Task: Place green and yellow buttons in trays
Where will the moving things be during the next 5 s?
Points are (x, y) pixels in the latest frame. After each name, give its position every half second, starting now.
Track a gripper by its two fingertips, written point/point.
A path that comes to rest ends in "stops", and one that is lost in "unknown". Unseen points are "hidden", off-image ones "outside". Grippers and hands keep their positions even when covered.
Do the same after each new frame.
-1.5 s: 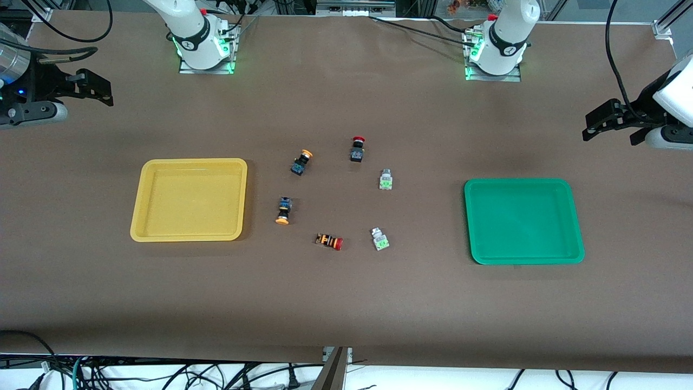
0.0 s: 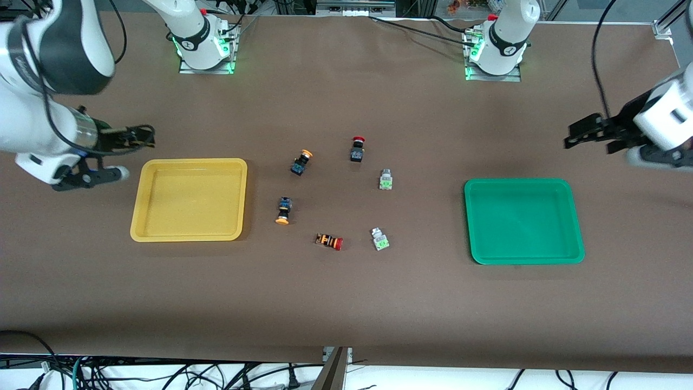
yellow-capped black button: (284, 210) (284, 210) (284, 210) (284, 210) (281, 210) (258, 209) (185, 200) (168, 191) (168, 189) (168, 188) hidden
green and white button: (386, 179) hidden hidden hidden hidden hidden hidden (495, 202) (497, 213) (497, 215) hidden
robot's left gripper: (566, 145)/(607, 148) (469, 169)/(502, 175) (391, 162)/(420, 167) (379, 170)/(406, 174) (379, 178)/(403, 181) (385, 177)/(397, 178) (429, 183)/(442, 182) (499, 203)/(512, 203) (494, 213)/(511, 214) (477, 227)/(508, 228) (428, 224)/(458, 219)
robot's right gripper: (112, 151)/(149, 144) (198, 190)/(230, 187) (253, 202)/(283, 203) (265, 208)/(293, 211) (278, 208)/(290, 209) (256, 203)/(266, 203) (174, 195)/(185, 195) (162, 189)/(172, 189) (160, 186)/(175, 188) (175, 184)/(206, 182) (242, 173)/(271, 177)

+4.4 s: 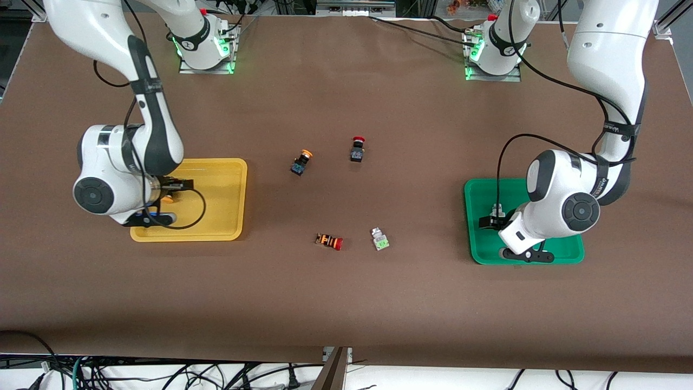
yellow-capped black button: (301, 163) (301, 163) (301, 163) (301, 163) (301, 163) (277, 168) (252, 174) (208, 186) (199, 193) stops
green and white button: (379, 238) (379, 238) (379, 238) (379, 238) (379, 238) (379, 239) (380, 240) (415, 233) hidden hidden hidden
robot's left gripper: (485, 223)/(515, 226) (441, 224)/(471, 220) (408, 237)/(435, 228) (381, 235)/(406, 225) (372, 239)/(396, 228) (375, 243)/(393, 235) (378, 243)/(389, 238) (404, 240)/(416, 234) (481, 229)/(495, 226) (528, 225)/(541, 224) (520, 221)/(542, 219)
robot's right gripper: (159, 184)/(189, 184) (221, 178)/(251, 179) (280, 164)/(307, 173) (288, 162)/(313, 173) (285, 162)/(309, 173) (295, 161)/(306, 166) (259, 174)/(272, 178) (193, 192)/(207, 192) (191, 194)/(206, 194) (184, 200)/(213, 197) (170, 197)/(201, 193)

